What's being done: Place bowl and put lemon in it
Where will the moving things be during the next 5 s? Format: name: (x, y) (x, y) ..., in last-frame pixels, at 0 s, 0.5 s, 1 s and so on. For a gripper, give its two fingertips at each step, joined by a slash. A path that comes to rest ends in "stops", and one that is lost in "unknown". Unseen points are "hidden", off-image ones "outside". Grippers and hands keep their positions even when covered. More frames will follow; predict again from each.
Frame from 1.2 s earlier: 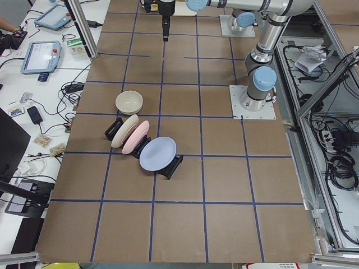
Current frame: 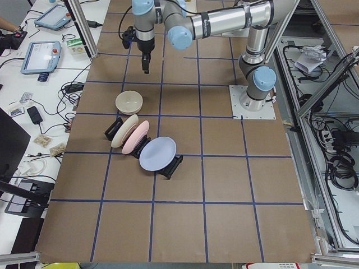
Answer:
cream bowl: (129, 103) (129, 103) (129, 103) (129, 103) (129, 99) (129, 94) (131, 88) (140, 74) (149, 61) (156, 50) (156, 50)
right gripper: (146, 73)/(146, 70) (140, 88)/(140, 84) (134, 102)/(134, 97) (127, 116)/(128, 111) (127, 112)/(127, 109) (127, 107)/(127, 104) (129, 99)/(129, 97) (139, 85)/(139, 83) (149, 71)/(149, 69) (157, 59)/(157, 58) (159, 59)/(159, 56)

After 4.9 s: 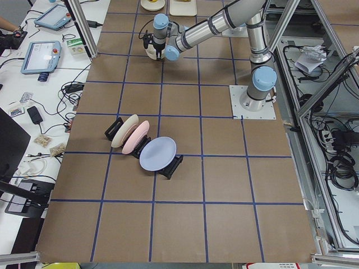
right gripper: (159, 59)/(159, 57) (157, 56)/(157, 53) (156, 52)/(156, 49) (158, 49)/(158, 46) (161, 45)/(161, 43) (164, 44)/(164, 42) stops

